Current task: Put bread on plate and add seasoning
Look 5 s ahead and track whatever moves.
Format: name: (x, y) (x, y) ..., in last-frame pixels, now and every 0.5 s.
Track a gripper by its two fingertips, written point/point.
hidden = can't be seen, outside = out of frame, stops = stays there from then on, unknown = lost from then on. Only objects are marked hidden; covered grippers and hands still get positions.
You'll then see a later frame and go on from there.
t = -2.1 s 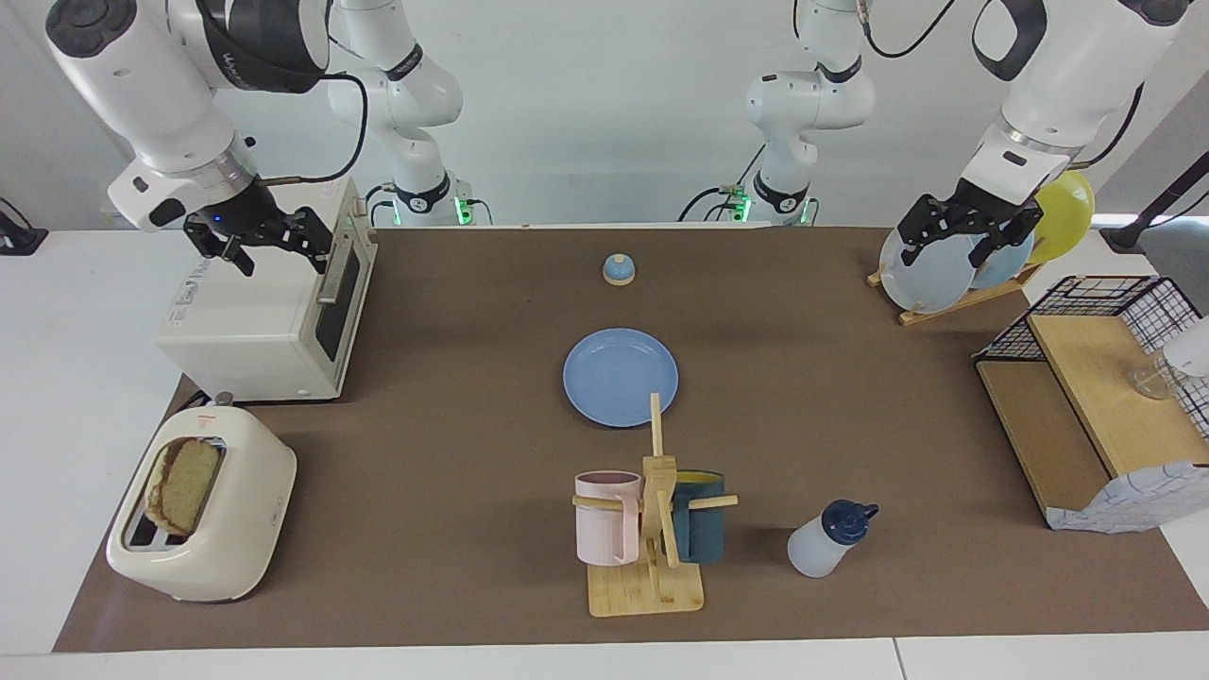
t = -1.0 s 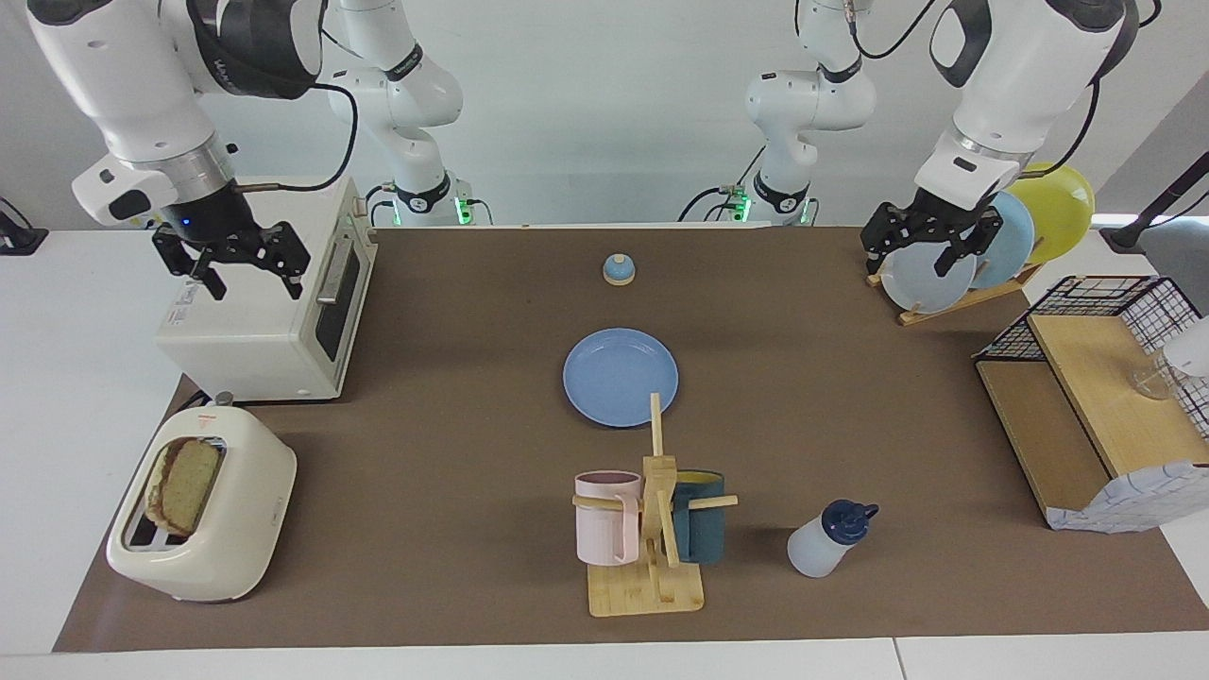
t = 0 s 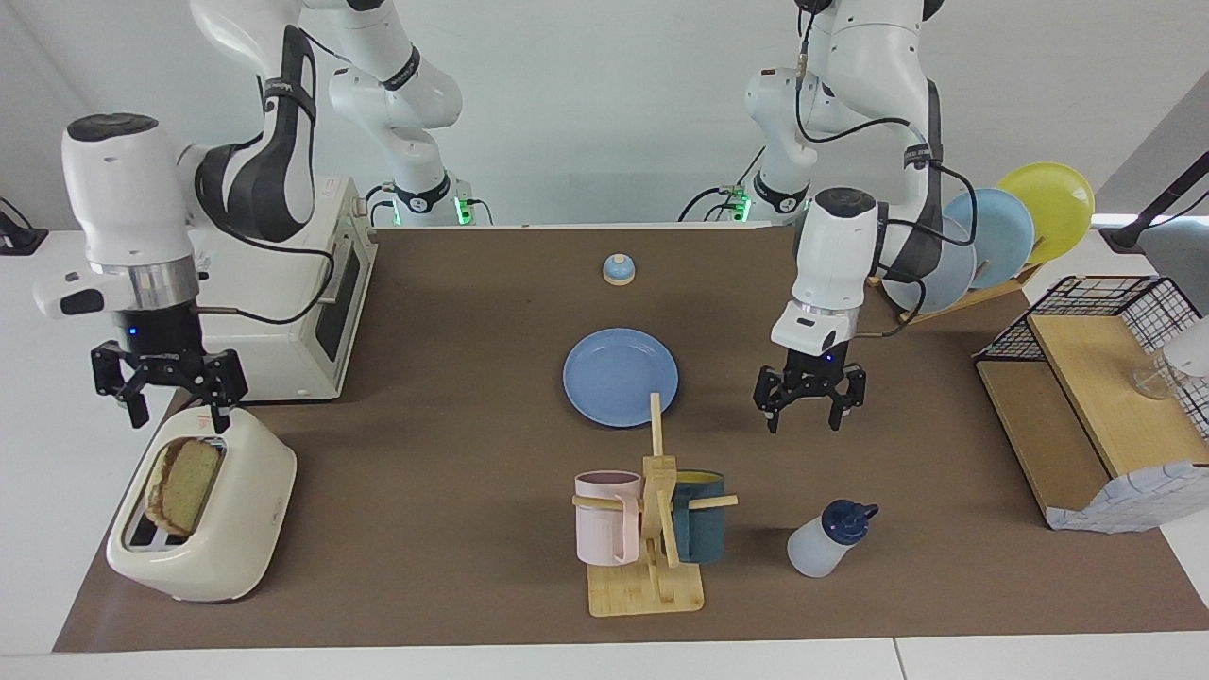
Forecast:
slice of bread: (185, 489) (185, 489) (191, 484) (223, 457) (277, 416) (437, 374) (623, 335) (642, 345) (646, 353) (646, 355) (639, 361)
seasoning bottle with blue cap: (827, 538) (827, 538) (827, 538) (827, 538) (827, 538) (827, 538) (827, 538) (827, 538) (826, 538) (826, 538) (863, 518)
robot's left gripper: (777, 429)/(834, 426) (780, 482)/(835, 471) (796, 509)/(849, 497) (791, 519)/(843, 507) (800, 535)/(854, 523) (799, 536)/(855, 525) (798, 538)/(854, 527) (799, 543)/(856, 531) (805, 549)/(847, 541) (818, 553)/(847, 546) (850, 530)/(876, 525)
robot's right gripper: (142, 424)/(218, 430) (165, 462)/(207, 465) (186, 461)/(192, 461) (181, 410)/(185, 409) (265, 388)/(270, 387) (430, 341)/(434, 340) (626, 308)/(629, 306) (648, 323)/(651, 322) (651, 331)/(654, 330) (651, 333)/(654, 332) (627, 345)/(630, 345)

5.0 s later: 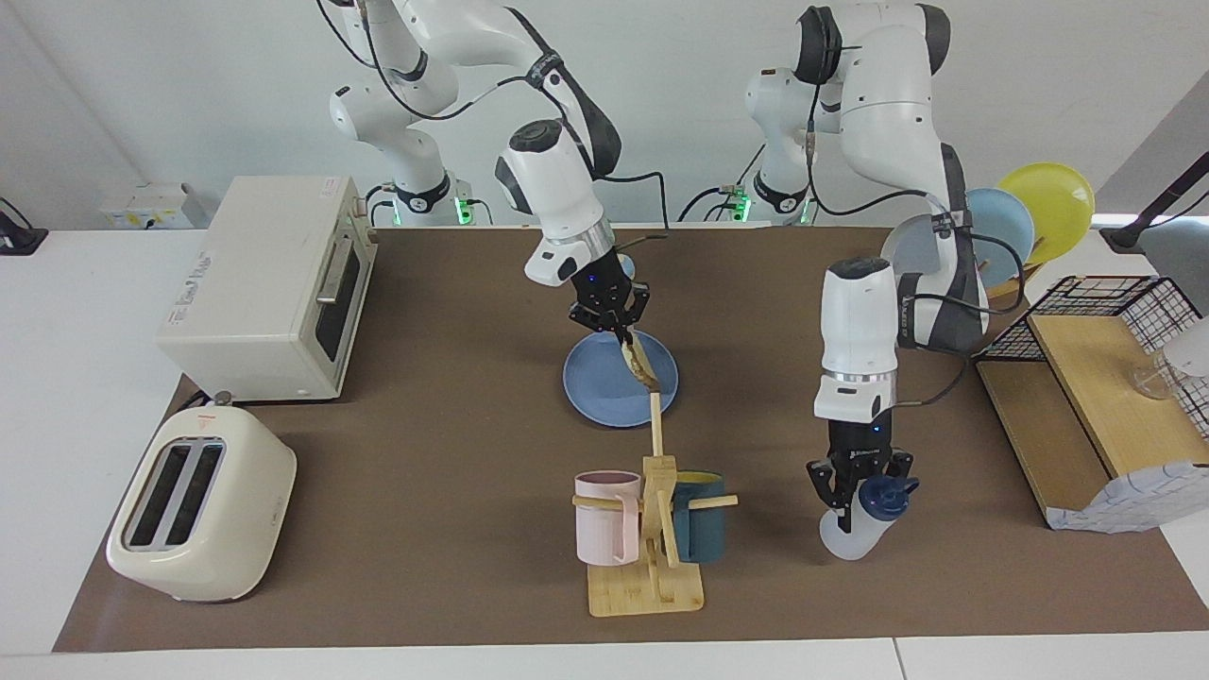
slice of bread: (638, 361) (619, 374) (613, 374) (606, 383) stops
seasoning bottle with blue cap: (863, 518) (842, 449) (823, 429) (798, 379) (782, 282) (753, 221) stops
robot's left gripper: (850, 528)/(876, 523) (824, 458)/(851, 456) (815, 446)/(842, 443) (786, 388)/(813, 396) (768, 270)/(786, 287) (750, 219)/(759, 238) stops
robot's right gripper: (626, 346)/(629, 345) (598, 363)/(601, 362) (576, 354)/(614, 346) (555, 326)/(612, 311) (603, 262)/(659, 243) (646, 228)/(687, 222) (699, 195)/(730, 194) (707, 194)/(730, 194) (712, 196)/(719, 196) (704, 206)/(711, 207) (709, 213)/(715, 213)

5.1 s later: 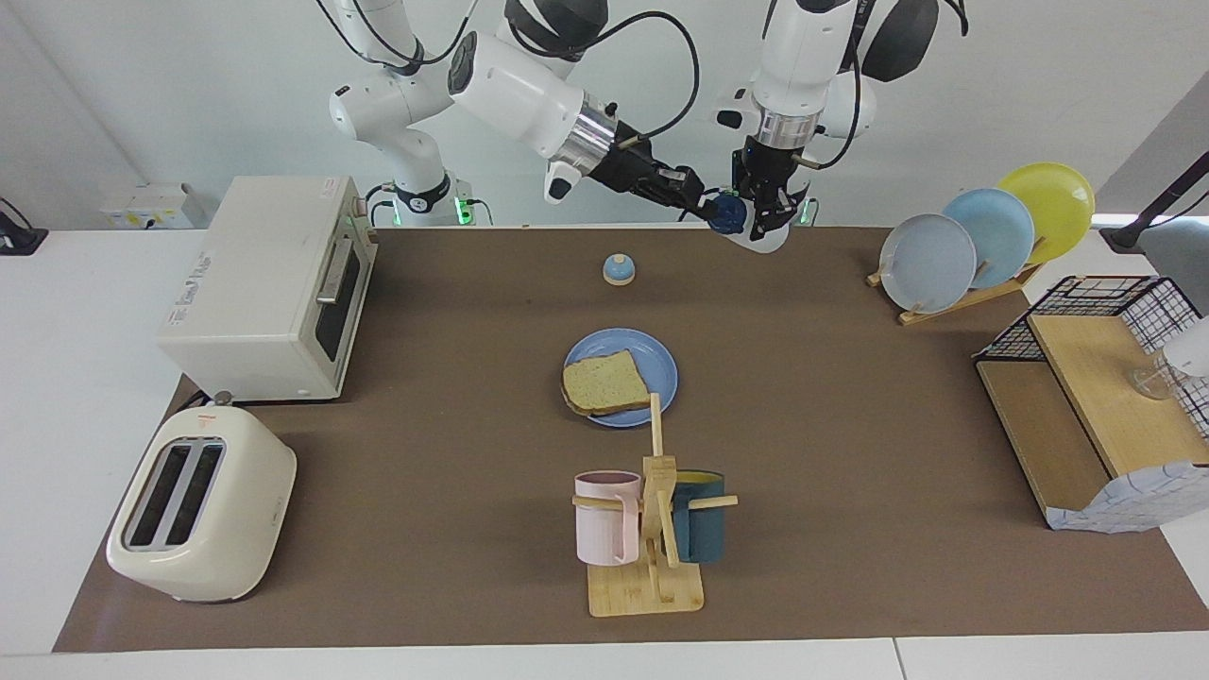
robot's right gripper: (709, 214)/(715, 214) (701, 220)/(706, 219) (694, 223)/(704, 220) (660, 233)/(698, 220) (660, 233)/(698, 220) (652, 238)/(693, 224) (650, 239)/(693, 223) (650, 239)/(693, 223) (638, 242)/(686, 222) (634, 243)/(683, 223) (627, 244)/(678, 223)

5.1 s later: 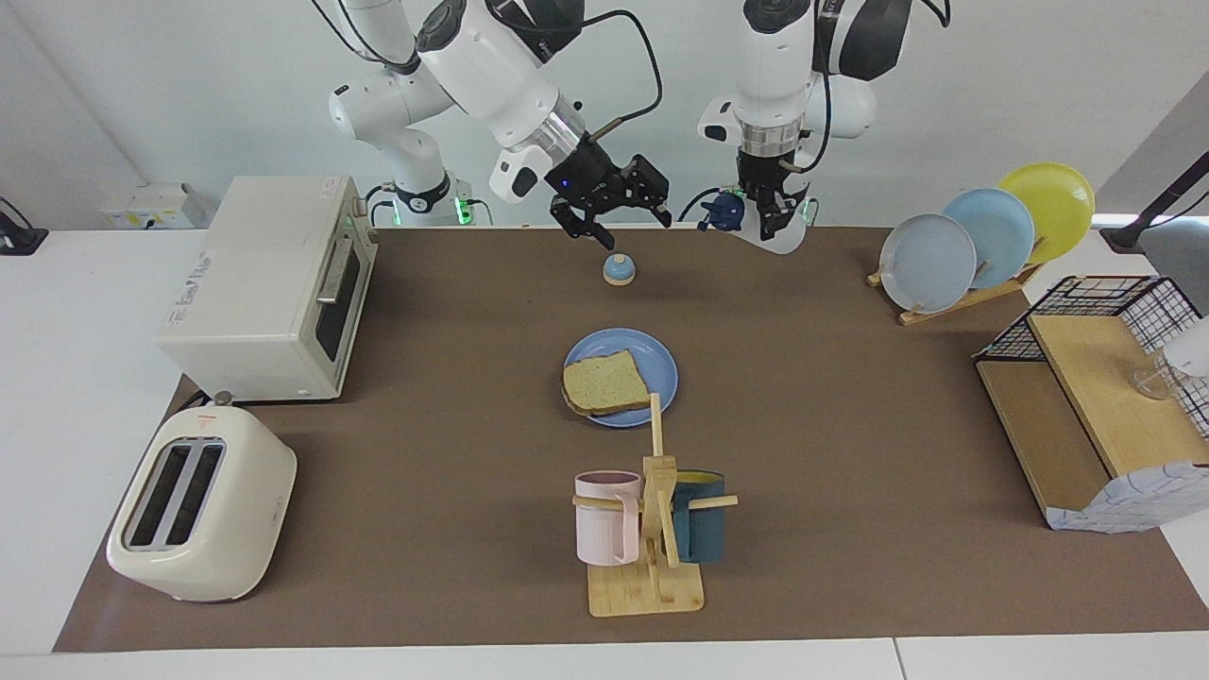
seasoning bottle with blue cap: (759, 219) (761, 224) (762, 228) (759, 237) (733, 269) (721, 295) (720, 316) (712, 329) (701, 335) (695, 338) (691, 341)
robot's left gripper: (756, 220)/(767, 237) (759, 229)/(770, 245) (759, 230)/(770, 246) (764, 235)/(775, 251) (723, 279)/(733, 294) (726, 287)/(736, 302) (724, 321)/(734, 337) (724, 327)/(734, 341) (709, 336)/(713, 349) (730, 344)/(731, 356) (735, 351)/(734, 362)
robot's right gripper: (614, 246)/(667, 225) (608, 249)/(661, 226) (608, 249)/(661, 226) (583, 257)/(639, 233) (543, 260)/(600, 242) (543, 260)/(600, 242) (452, 259)/(510, 251) (296, 292)/(364, 285) (284, 300)/(356, 293) (273, 310)/(342, 305) (249, 308)/(318, 305)

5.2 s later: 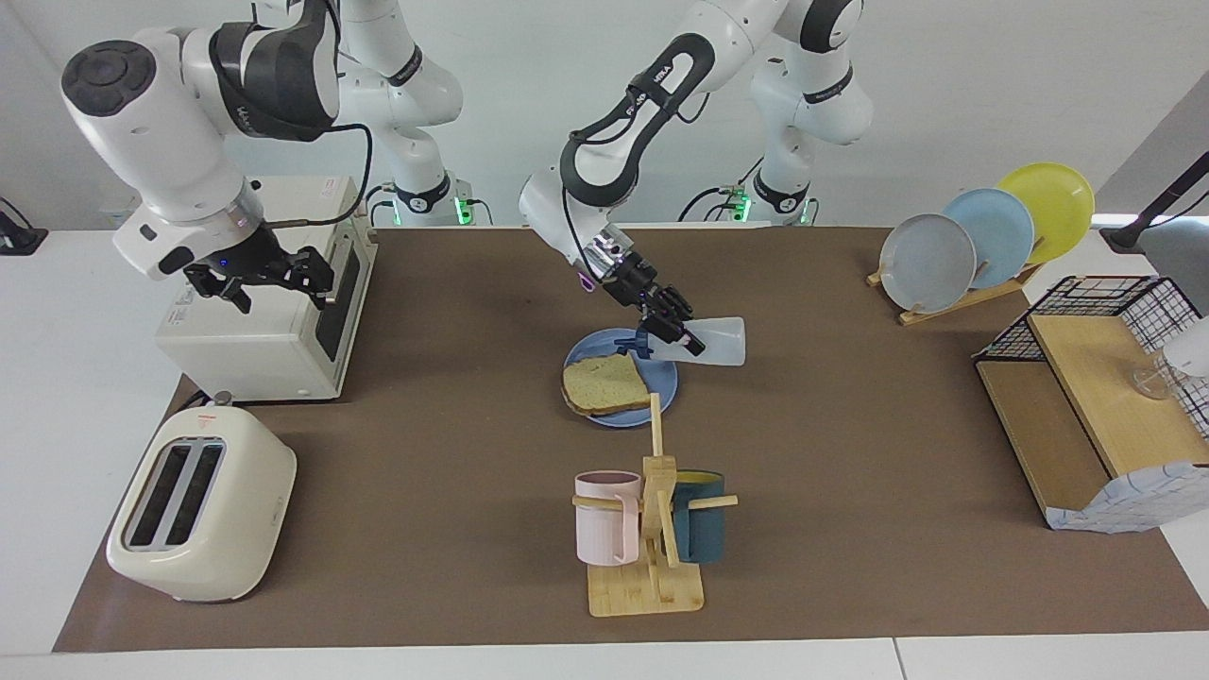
seasoning bottle with blue cap: (689, 342) (703, 370) (689, 361) (688, 356) (721, 372) (673, 346) (732, 366) (809, 337) (841, 380) (845, 425) (848, 468)
robot's left gripper: (708, 343)/(705, 354) (714, 371)/(710, 381) (711, 367)/(706, 377) (705, 357)/(701, 367) (736, 375)/(734, 386) (689, 347)/(683, 356) (744, 367)/(749, 376) (801, 338)/(827, 345) (826, 393)/(857, 394) (841, 442)/(869, 443) (833, 477)/(861, 480)

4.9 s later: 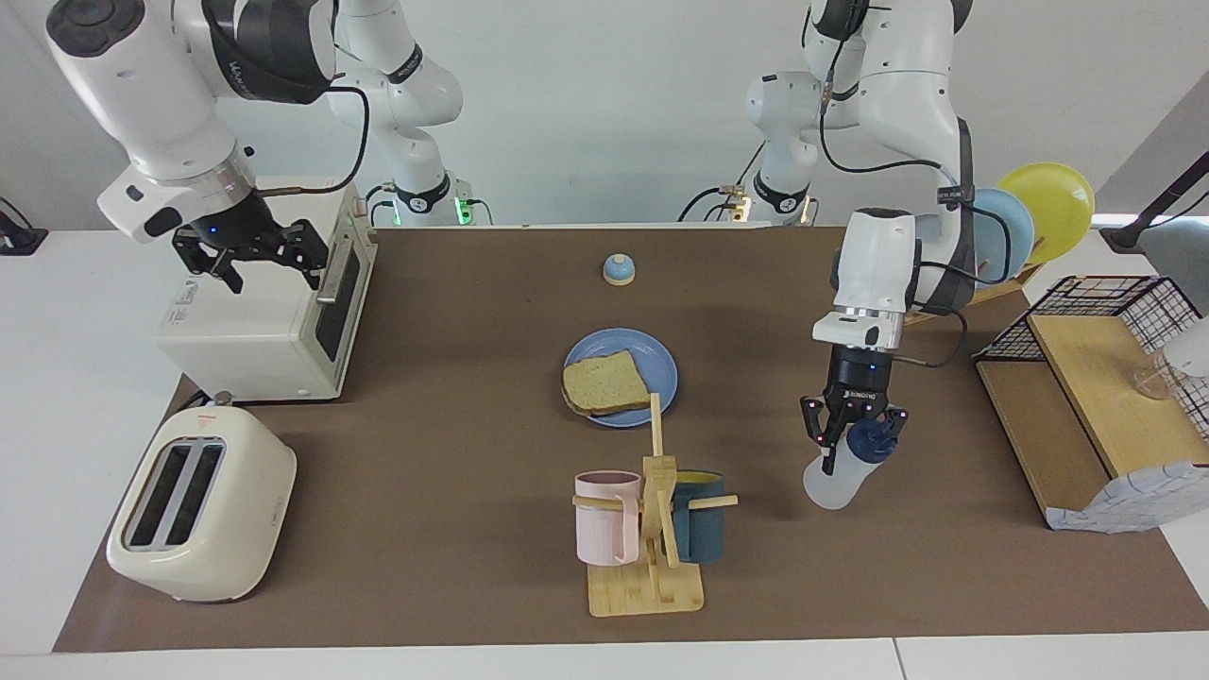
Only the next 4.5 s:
seasoning bottle with blue cap: (848, 465) (846, 495) (842, 510) stops
robot's left gripper: (834, 473)/(861, 475) (830, 507)/(858, 510) (828, 520)/(855, 523) (824, 519)/(847, 522) (815, 512)/(865, 519) (814, 492)/(873, 500) (764, 415)/(821, 418) (758, 353)/(819, 349) (890, 271)/(961, 272) (915, 240)/(988, 241)

